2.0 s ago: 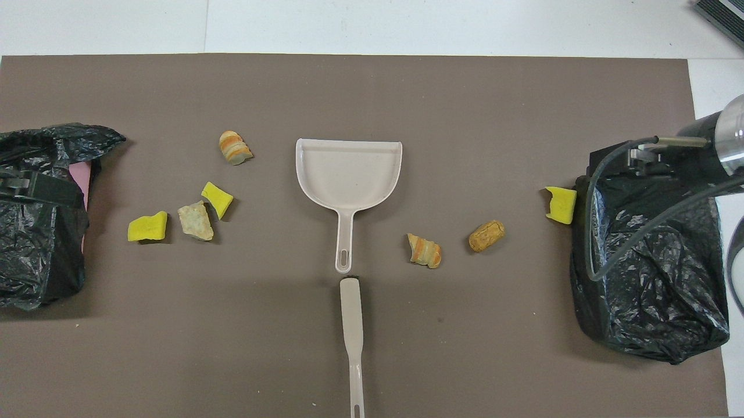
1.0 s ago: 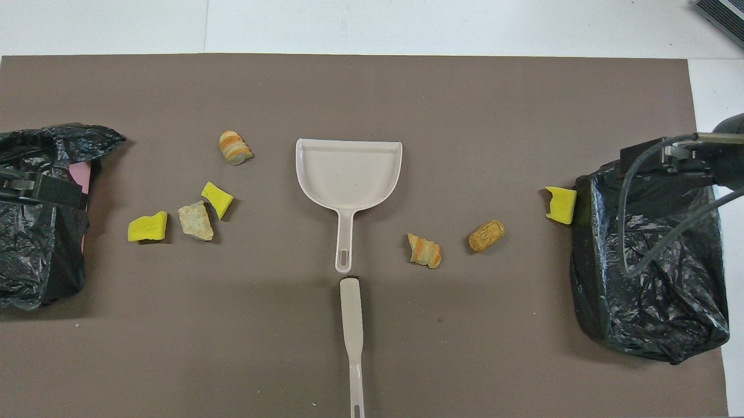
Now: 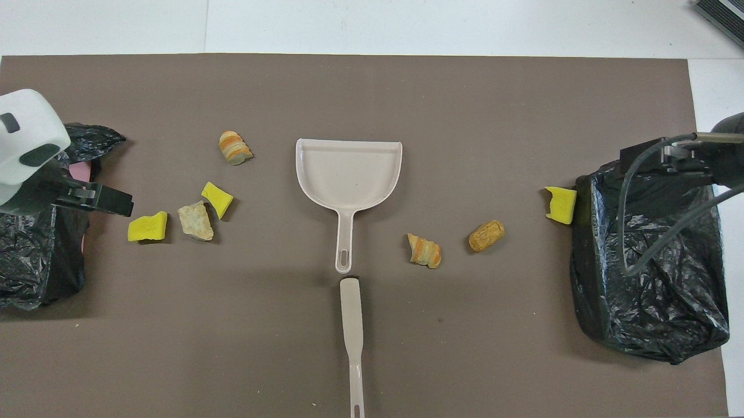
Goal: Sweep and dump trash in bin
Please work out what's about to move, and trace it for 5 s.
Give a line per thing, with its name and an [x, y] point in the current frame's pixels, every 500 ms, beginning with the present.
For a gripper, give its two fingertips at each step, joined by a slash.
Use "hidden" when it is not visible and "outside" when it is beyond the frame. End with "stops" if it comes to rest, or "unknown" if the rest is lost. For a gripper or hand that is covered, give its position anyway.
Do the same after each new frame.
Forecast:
beige hand brush: [353, 348] [353, 348] [353, 348] [353, 348] [353, 348] [353, 348] [340, 340] [302, 318] [235, 284] [152, 273] [113, 279]
robot's left gripper: [162, 212]/[105, 199] [227, 235]/[174, 218] [305, 282]/[255, 269] [362, 338]/[316, 327] [378, 376]/[334, 368] [381, 381]/[338, 376] [362, 374]/[349, 373] [308, 337]/[295, 340] [231, 293]/[217, 298] [165, 291]/[152, 297] [136, 298]/[122, 304]
robot's right gripper: [687, 178]/[620, 171] [686, 178]/[619, 171] [685, 176]/[618, 169] [685, 176]/[618, 169] [684, 176]/[617, 170] [683, 179]/[615, 173] [687, 188]/[620, 182] [671, 194]/[605, 190] [561, 183]/[502, 185] [435, 207]/[386, 208] [377, 231]/[333, 232]

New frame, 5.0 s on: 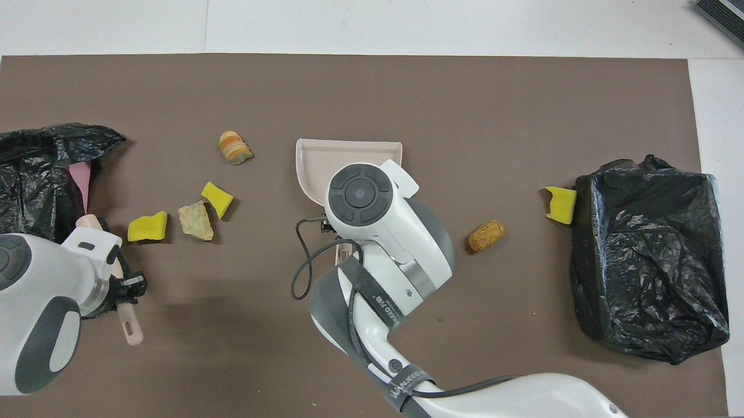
beige dustpan: [348, 189] [348, 189] [349, 187] [350, 168] [354, 160] [381, 184] [385, 197] stops
beige hand brush: [110, 280] [157, 268] [187, 253] [224, 231] [221, 215] [175, 165] [179, 158] [200, 183] [233, 232] [249, 249] [323, 243]
orange striped bread piece: [236, 147] [236, 147] [236, 147] [236, 147] [233, 145] [228, 140] [227, 139] [239, 154] [267, 184] [278, 196] [344, 192]
pale bread chunk: [195, 221] [204, 219] [225, 219] [260, 213] [270, 211] [270, 211] [270, 211] [272, 214] [278, 220] [283, 222] [350, 218]
yellow sponge piece: [148, 228] [173, 212] [206, 201] [254, 188] [269, 185] [269, 185] [269, 185] [278, 190] [299, 203] [309, 206] [374, 207]
yellow sponge piece: [217, 200] [222, 199] [240, 200] [281, 201] [294, 201] [294, 201] [294, 201] [297, 209] [302, 226] [303, 231] [358, 235]
robot's left gripper: [138, 298]/[125, 304] [183, 281]/[170, 286] [231, 270]/[218, 273] [248, 251]/[235, 252] [207, 224]/[193, 224] [166, 187]/[153, 184] [179, 181]/[167, 176] [200, 226]/[188, 221] [238, 269]/[226, 268] [285, 276]/[273, 277] [353, 267]/[341, 269]
robot's right gripper: [376, 232]/[332, 233] [368, 232]/[338, 233] [365, 218]/[351, 219] [387, 199]/[374, 206] [419, 177]/[412, 189] [438, 172]/[437, 186] [434, 180]/[436, 193] stops

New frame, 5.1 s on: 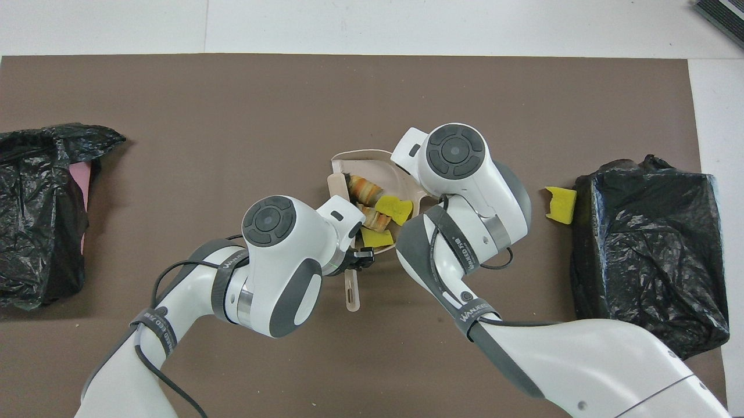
beige dustpan: [387, 201] [388, 200] [388, 200] [389, 199] [397, 193] [452, 161] [558, 195] [663, 228] [682, 247] [687, 243] [700, 240]
beige hand brush: [345, 242] [308, 228] [294, 267] [315, 338] [319, 358] stops
orange striped bread piece: [365, 190] [385, 181] [385, 181] [385, 180] [394, 173] [452, 140] [555, 172] [656, 204] [674, 223] [666, 222] [611, 225]
pale bread chunk: [371, 217] [369, 214] [369, 214] [369, 213] [376, 207] [431, 176] [538, 211] [642, 246] [653, 269] [634, 268] [613, 275]
yellow sponge piece: [394, 208] [395, 208] [395, 208] [396, 208] [404, 202] [461, 173] [568, 206] [672, 240] [690, 259] [680, 258] [646, 263]
yellow sponge piece: [375, 237] [370, 235] [370, 235] [370, 234] [377, 228] [430, 199] [536, 236] [641, 272] [657, 294] [646, 293] [646, 288]
robot's left gripper: [359, 262]/[347, 264] [305, 250]/[292, 253] [306, 306]/[293, 307] [326, 372]/[313, 374] [328, 384]/[310, 386] [325, 339]/[281, 352] [261, 247]/[216, 262] [181, 195]/[132, 200] [115, 175]/[60, 177] [82, 178]/[18, 184] [77, 184]/[11, 190]
robot's right gripper: [438, 179]/[441, 192] [440, 178]/[443, 192] [440, 178]/[443, 192] [440, 178]/[443, 192] [446, 171]/[449, 185] [517, 141]/[518, 156] [629, 155]/[629, 173] outside outside outside outside

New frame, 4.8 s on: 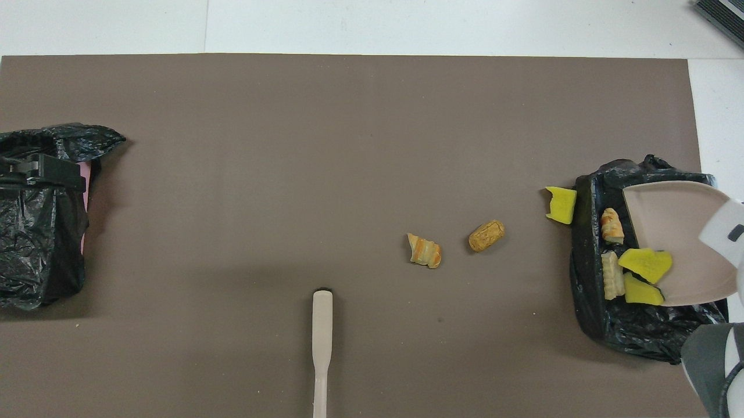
beige dustpan: [691, 243] [714, 236] [707, 222] [626, 186] [506, 153] [388, 125] [341, 143] [322, 159] [321, 166] stops
yellow sponge piece: [646, 264] [645, 260] [644, 247] stops
robot's left gripper: [77, 183]/[11, 189] [79, 192]/[13, 197] [72, 192]/[6, 197] [71, 192]/[5, 198] [71, 192]/[5, 198] [71, 192]/[5, 198] [71, 192]/[5, 198] [71, 192]/[5, 198] [73, 192]/[7, 197] [93, 193]/[28, 195] [171, 186]/[117, 183]
robot's right gripper: outside outside outside [725, 157]/[728, 177] [566, 151]/[563, 169] [445, 160]/[434, 173] [357, 189]/[343, 193] [329, 205]/[315, 206] [328, 212]/[314, 212] [334, 202]/[305, 201] [337, 249]/[287, 250]

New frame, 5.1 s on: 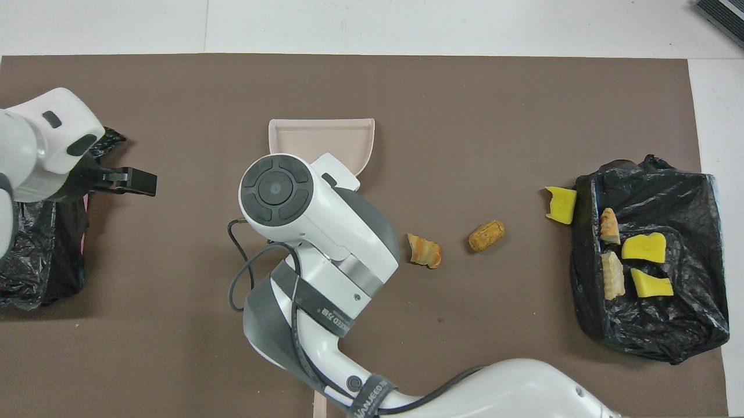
beige dustpan: [321, 168] [321, 168] [321, 168] [321, 168] [316, 162] [289, 140] [263, 138] [238, 148] [247, 190] [290, 242] [305, 251]
beige hand brush: [322, 359] [322, 359] [322, 359] [322, 359] [322, 359] [329, 363] [380, 336] [453, 292] [507, 261] [537, 231] [541, 225]
robot's left gripper: [190, 184]/[139, 180] [278, 184]/[233, 182] [337, 198]/[294, 201] [334, 202]/[305, 204] [317, 190]/[303, 191] [282, 173]/[267, 171] [221, 166]/[208, 159] [185, 183]/[180, 170] [220, 239]/[218, 225] [253, 266]/[250, 252] [260, 269]/[257, 254]
robot's right gripper: [341, 270]/[289, 272] [346, 380]/[297, 385] [350, 392]/[307, 394] [347, 397]/[307, 398] [341, 403]/[315, 403] [334, 407]/[321, 406] [390, 391]/[376, 388] [479, 326]/[465, 325] [554, 272]/[541, 274] [578, 235]/[565, 238] [568, 245]/[555, 247]

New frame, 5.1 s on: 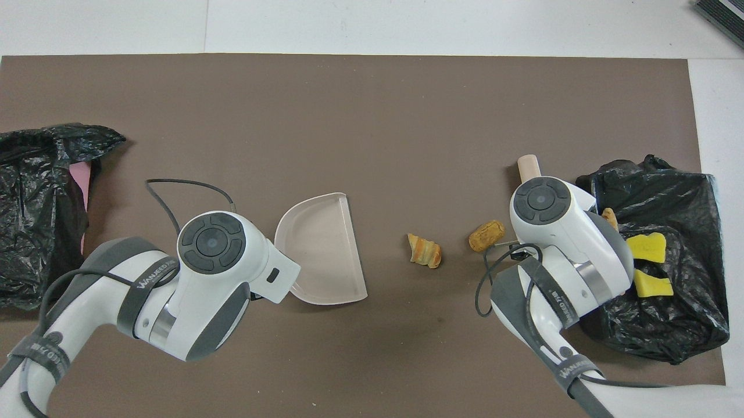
beige hand brush: [542, 224] [498, 239] [496, 228] [523, 221] [536, 235] [521, 253] [450, 265] [380, 268] [378, 246] [394, 254] [407, 287]
yellow sponge piece: hidden [528, 225] hidden hidden hidden [500, 245] [431, 255] [358, 267] [353, 273] [352, 272] [349, 260]
orange croissant scrap: [424, 251] [424, 251] [424, 251] [424, 251] [424, 251] [424, 251] [376, 263] [326, 275] [327, 276] [325, 273] [321, 264]
golden brown nugget: [486, 236] hidden [464, 245] [464, 245] [464, 245] [464, 245] [405, 245] [344, 245] [344, 244] [345, 242] [341, 230]
robot's left gripper: [260, 269]/[257, 255] [260, 270]/[257, 256] [260, 270]/[257, 256] [269, 274]/[265, 260] [270, 275]/[266, 261] [270, 276]/[266, 262] [271, 277]/[266, 263] [273, 280]/[268, 266] [274, 280]/[269, 266] [275, 276]/[271, 262] [245, 252]/[240, 239]
robot's right gripper: [555, 255]/[543, 256] [502, 281]/[489, 282] [519, 257]/[505, 259] [546, 255]/[532, 257] [566, 266]/[553, 268] [514, 294]/[502, 297] [427, 311]/[415, 314] [385, 302]/[371, 304] [396, 286]/[382, 287] [417, 310]/[403, 312] [420, 365]/[406, 366]

